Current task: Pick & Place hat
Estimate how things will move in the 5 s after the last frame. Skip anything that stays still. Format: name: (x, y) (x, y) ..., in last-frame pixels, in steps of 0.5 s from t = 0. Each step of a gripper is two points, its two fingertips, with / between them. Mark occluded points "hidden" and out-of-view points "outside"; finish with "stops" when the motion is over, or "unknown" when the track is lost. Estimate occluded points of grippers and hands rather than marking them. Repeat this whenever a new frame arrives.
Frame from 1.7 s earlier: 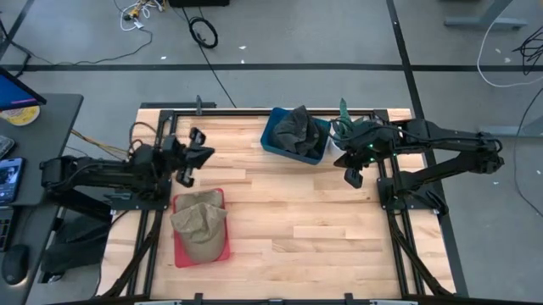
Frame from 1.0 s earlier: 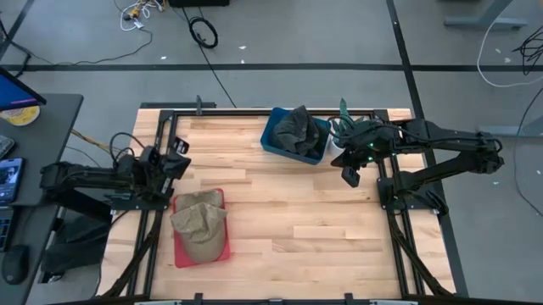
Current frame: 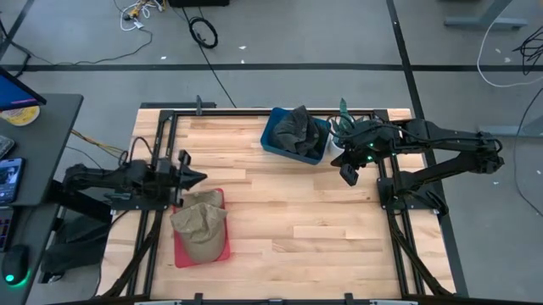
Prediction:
robot's left gripper: (206, 175)/(206, 175) (211, 185)/(211, 186) stops
robot's right gripper: (332, 164)/(332, 164) (333, 165)/(333, 164) (337, 162)/(337, 162) (334, 174)/(334, 174) (351, 167)/(351, 167) (361, 167)/(361, 167) (358, 164)/(358, 164) (344, 176)/(344, 176) (340, 178)/(340, 178) stops

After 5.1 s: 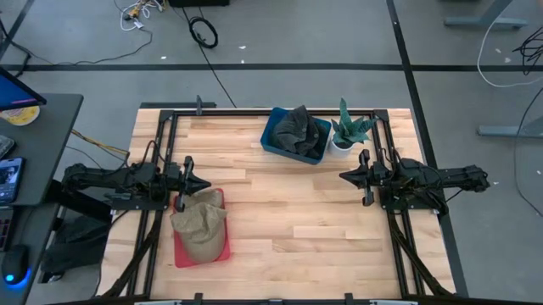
black computer mouse: (15, 264) (15, 264) (10, 268) (4, 271) (6, 270) (10, 267) stops

